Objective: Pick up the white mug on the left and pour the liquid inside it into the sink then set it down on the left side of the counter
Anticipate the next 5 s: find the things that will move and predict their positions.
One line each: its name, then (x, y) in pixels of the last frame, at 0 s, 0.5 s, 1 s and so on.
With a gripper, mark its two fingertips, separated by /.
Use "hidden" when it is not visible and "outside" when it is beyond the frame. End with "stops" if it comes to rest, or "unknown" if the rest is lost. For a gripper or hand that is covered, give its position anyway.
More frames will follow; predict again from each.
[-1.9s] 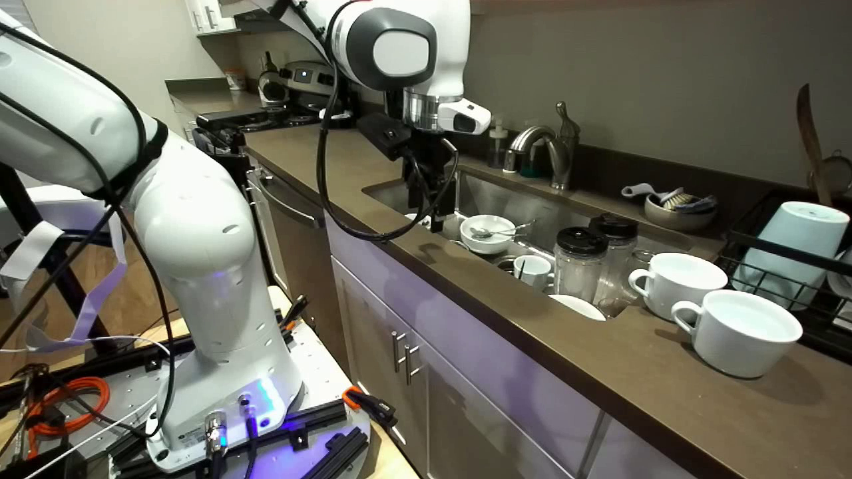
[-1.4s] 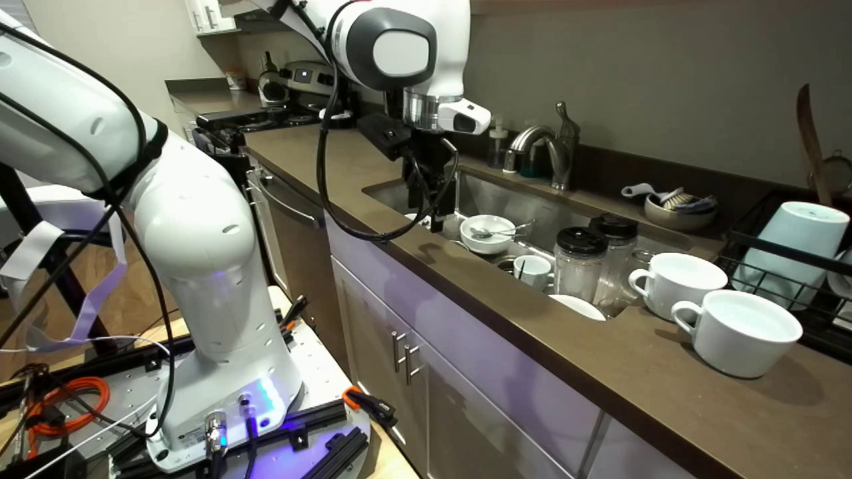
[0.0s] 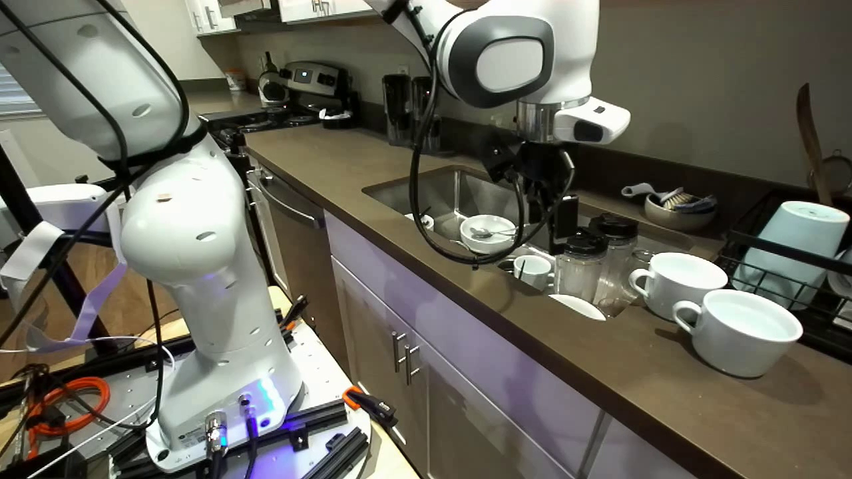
white mug: (680, 286) (680, 286) (680, 286) (680, 286) (680, 286) (680, 286) (680, 286) (685, 286) (690, 286) (695, 288) (698, 289)
gripper: (555, 253)/(536, 224) (581, 281)/(562, 250) (599, 272)/(578, 240) (600, 278)/(579, 247) (629, 290)/(604, 258) (642, 303)/(614, 271) (648, 310)/(624, 286) (662, 306)/(637, 281) (659, 302)/(647, 290) (664, 300)/(650, 287) (665, 300)/(655, 291)

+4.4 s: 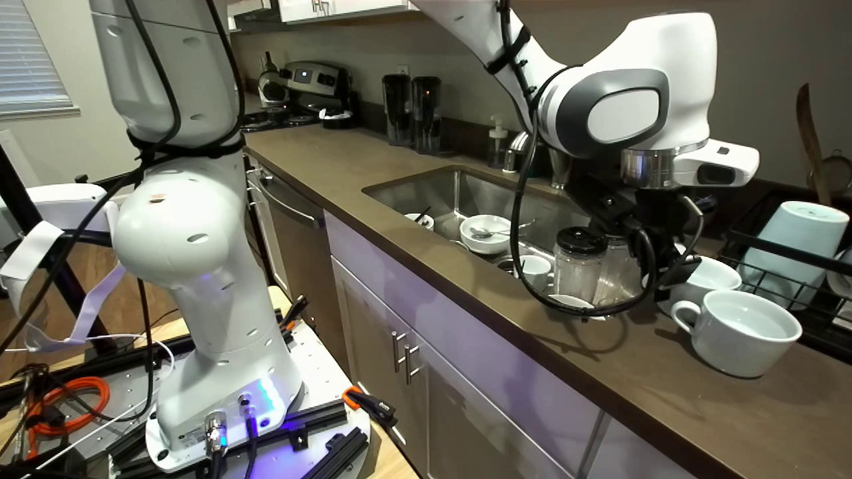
white mug: (695, 287) (698, 288) (700, 289) (689, 291) (682, 286) (679, 276) (659, 249) (613, 238) (565, 228) (527, 215) (520, 213)
gripper: (660, 300)/(650, 290) (667, 300)/(654, 288) (663, 299)/(657, 293) (656, 299)/(651, 293) (643, 294)/(637, 288) (644, 284)/(637, 279) (632, 260)/(625, 255) (591, 253)/(583, 250) (550, 239)/(542, 238) (522, 221)/(513, 221) (517, 220)/(508, 219)

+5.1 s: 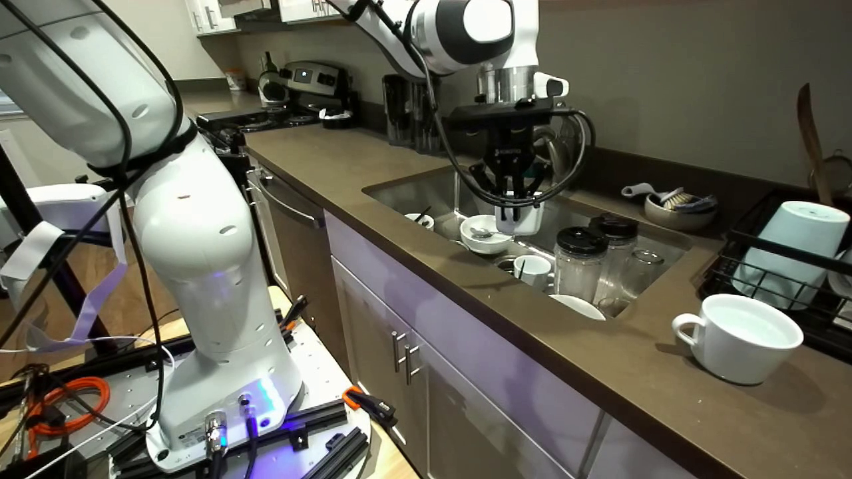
white mug: (519, 213) (505, 209) (519, 210) (528, 212) (536, 206) (535, 197) (533, 193) (524, 190) (523, 190) (513, 197) (484, 198)
gripper: (516, 220)/(508, 220) (510, 215)/(501, 216) (527, 206)/(520, 210) (544, 201)/(537, 206) (548, 191)/(542, 196) (542, 176)/(537, 182) (532, 171)/(527, 177) (520, 169)/(516, 176) (520, 170)/(515, 176) (513, 177)/(509, 183) (486, 188)/(482, 194)

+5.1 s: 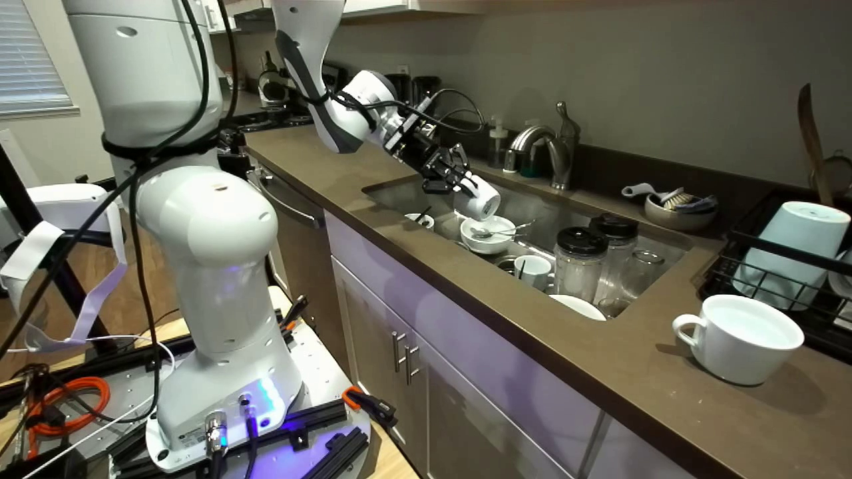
white mug: (475, 198) (455, 180) (447, 165) (429, 167) (413, 169) (413, 170) (408, 170) (406, 169) (413, 165) (409, 161) (399, 158)
gripper: (478, 187)/(474, 193) (462, 173)/(458, 179) (458, 164)/(454, 169) (440, 171)/(436, 174) (423, 174)/(419, 177) (424, 175)/(420, 178) (424, 176)/(419, 178) (416, 173)/(412, 175) (424, 166)/(420, 169) (419, 158)/(415, 161) (408, 156)/(404, 159)

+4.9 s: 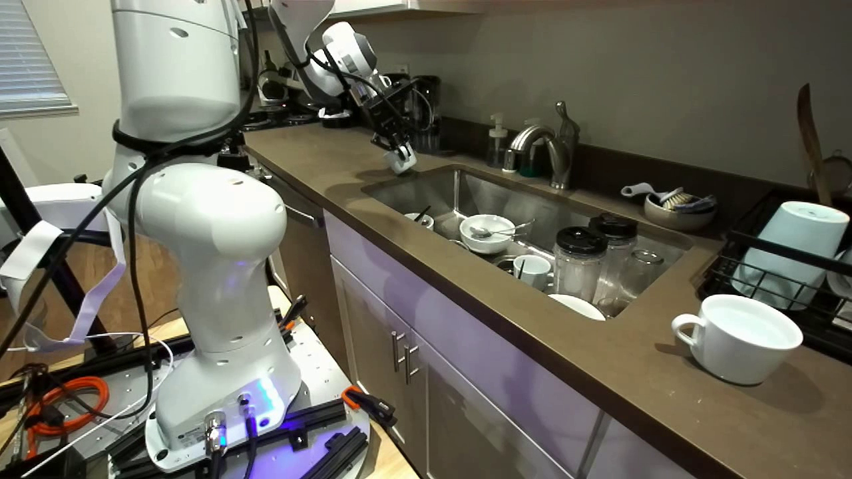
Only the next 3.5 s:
white mug: (401, 158) (385, 157) (377, 157) (382, 157) stops
gripper: (410, 156)/(406, 159) (394, 156)/(390, 158) (389, 159)/(385, 161) (393, 161)/(388, 162) (395, 163)/(389, 164) (397, 167)/(385, 169) (405, 157)/(380, 161) (406, 152)/(376, 156)

